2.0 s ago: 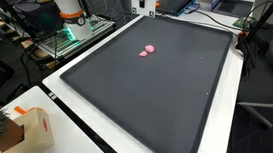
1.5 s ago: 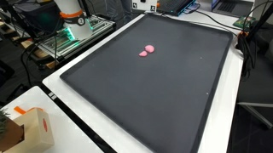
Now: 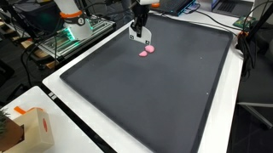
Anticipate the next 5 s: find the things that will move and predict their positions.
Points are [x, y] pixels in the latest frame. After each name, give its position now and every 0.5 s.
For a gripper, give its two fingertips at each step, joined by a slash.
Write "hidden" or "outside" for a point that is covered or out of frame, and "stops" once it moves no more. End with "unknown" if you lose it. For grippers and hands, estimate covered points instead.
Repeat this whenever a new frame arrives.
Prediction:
white dough scraper: [140, 34] [142, 41] [141, 44] [140, 47] [143, 47] [147, 49] [151, 50] [155, 50] [158, 50] [155, 50] [149, 50]
small pink dough lump: [143, 54] [143, 54] [143, 54] [143, 54] [145, 54] [148, 55] [151, 55] [153, 55] [155, 55] [153, 55] [150, 55]
gripper: [139, 37]/[139, 36] [141, 43]/[141, 43] [140, 47]/[140, 47] [139, 48]/[139, 48] [142, 50]/[143, 49] [147, 51]/[147, 50] [150, 51]/[150, 51] [154, 51]/[154, 51] [157, 52]/[157, 52] [155, 52]/[155, 52] [148, 52]/[148, 52]

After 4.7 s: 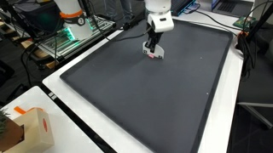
white dough scraper: [153, 50] [145, 49] [138, 48] [132, 47] [135, 39] [142, 31] [149, 24] [153, 25] [154, 29] [156, 31] [158, 31]
small pink dough lump: [152, 55] [147, 56] [143, 56] [140, 56] stops
gripper: [152, 52]/[152, 52] [144, 51]/[144, 51] [136, 51]/[137, 51] [131, 50]/[131, 50] [133, 43]/[133, 42] [140, 33]/[140, 33] [149, 25]/[149, 25] [152, 26]/[152, 26] [154, 31]/[154, 31] [155, 33]/[155, 33] [158, 33]/[158, 33]

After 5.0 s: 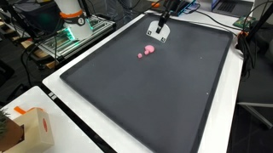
white dough scraper: [158, 31] [161, 32] [164, 32] [164, 34] [162, 38] [156, 43] [147, 47] [140, 50] stops
gripper: [158, 33]/[158, 33] [160, 33]/[161, 33] [163, 33]/[163, 33] [163, 35]/[163, 35] [161, 39]/[161, 39] [152, 47]/[153, 46] [143, 52]/[143, 51] [138, 53]/[139, 52] [136, 53]/[137, 52] stops

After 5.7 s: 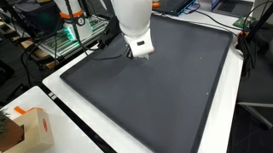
white dough scraper: [139, 50] [141, 44] [142, 39] [145, 31] [148, 23] [151, 17] [154, 12] [153, 16] [151, 26] [149, 33] [148, 38]
gripper: [136, 54]/[136, 53] [138, 51]/[138, 50] [141, 43]/[141, 43] [144, 35]/[144, 34] [148, 26]/[148, 25] [151, 19]/[151, 18] [153, 15]/[153, 15] [153, 18]/[152, 17] [152, 29]/[151, 29] [149, 36]/[149, 36] [148, 40]/[148, 40]

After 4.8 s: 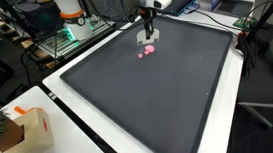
white dough scraper: [148, 37] [148, 39] [148, 42] [151, 43] [154, 42] [154, 43] [152, 44] [145, 45] [140, 45] [134, 44] [130, 43]
gripper: [148, 39]/[148, 39] [148, 41]/[148, 41] [148, 44]/[148, 44] [151, 45]/[151, 45] [155, 44]/[154, 44] [155, 45]/[155, 44] [152, 46]/[152, 45] [145, 48]/[145, 47] [138, 50]/[138, 49] [132, 49]/[132, 49] [130, 45]/[130, 45]

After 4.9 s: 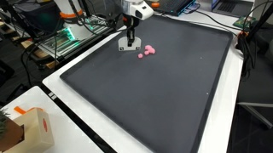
white dough scraper: [130, 44] [135, 34] [146, 22] [149, 20] [151, 19] [155, 15] [157, 15] [159, 21] [160, 27] [160, 29] [162, 29]
gripper: [130, 46]/[130, 46] [135, 37]/[135, 36] [146, 25]/[146, 25] [148, 24]/[148, 24] [149, 23]/[149, 23] [155, 18]/[155, 18] [157, 17]/[157, 17] [159, 23]/[159, 22] [160, 29]/[160, 29] [159, 31]/[159, 30] [161, 31]/[161, 31]

